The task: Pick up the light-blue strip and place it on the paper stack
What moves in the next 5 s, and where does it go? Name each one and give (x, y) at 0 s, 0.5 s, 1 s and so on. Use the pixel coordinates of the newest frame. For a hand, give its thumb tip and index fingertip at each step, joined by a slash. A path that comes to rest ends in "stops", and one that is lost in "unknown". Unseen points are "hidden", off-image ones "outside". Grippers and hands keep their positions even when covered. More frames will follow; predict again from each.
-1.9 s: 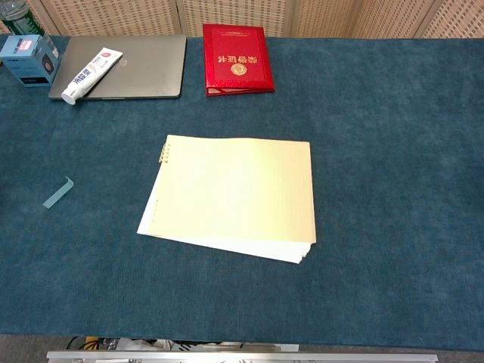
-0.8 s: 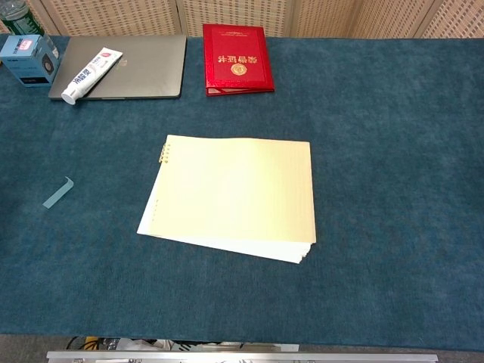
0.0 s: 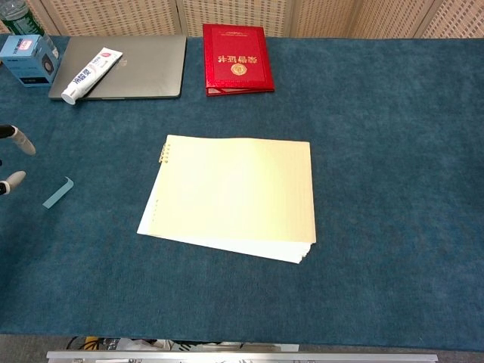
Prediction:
light-blue paper strip: (59, 194) (59, 194) (59, 194) (59, 194) (59, 194) (59, 194) (59, 194) (58, 192) (60, 190) (75, 177) (119, 173)
left robot hand: (24, 174)/(33, 153) (43, 191)/(45, 175) (53, 199)/(52, 184) (58, 197)/(57, 184) (59, 200)/(57, 187) (62, 201)/(58, 189) (65, 199)/(60, 189) (62, 194)/(57, 189) (63, 191)/(59, 188) (79, 179)/(76, 176) (120, 177)/(120, 173)

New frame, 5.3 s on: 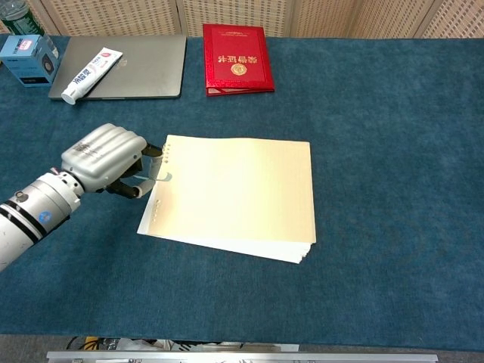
light-blue paper strip: (154, 178) (185, 189) (188, 190) (184, 196) (180, 201) (179, 213) (176, 214) stops
left robot hand: (152, 182)/(153, 178) (185, 192)/(185, 188) (187, 193)/(188, 189) (180, 197)/(184, 193) (173, 205)/(179, 200) (172, 217)/(179, 211) (171, 222)/(175, 217) (173, 221)/(178, 215) (177, 226)/(183, 220) (181, 231)/(187, 224) (184, 232)/(190, 226)

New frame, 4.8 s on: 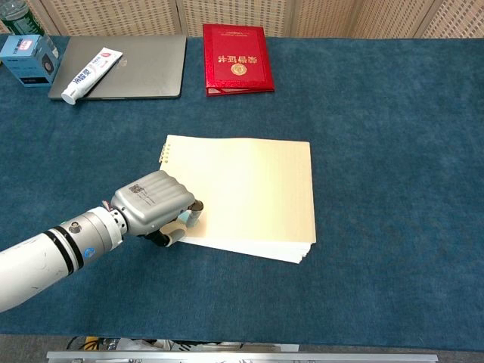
light-blue paper strip: (177, 216) (179, 219) (184, 222) stops
left robot hand: (183, 232)/(189, 225) (186, 232)/(192, 226) (192, 231)/(197, 225) (192, 232)/(197, 227) (195, 231)/(199, 225) (197, 232)/(201, 227) (197, 228)/(202, 223) (198, 229)/(203, 224) (195, 232)/(200, 226) (192, 226)/(197, 220) (190, 226)/(195, 220)

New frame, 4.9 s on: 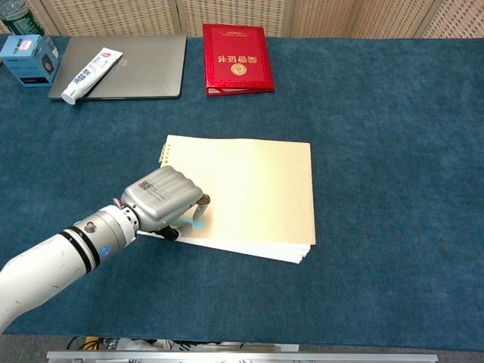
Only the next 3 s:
left robot hand: (191, 225)/(195, 219) (188, 229)/(193, 223) (187, 231)/(192, 225) (188, 228)/(194, 222) (180, 206)/(186, 199) (140, 165)/(147, 154) (87, 123)/(95, 107)

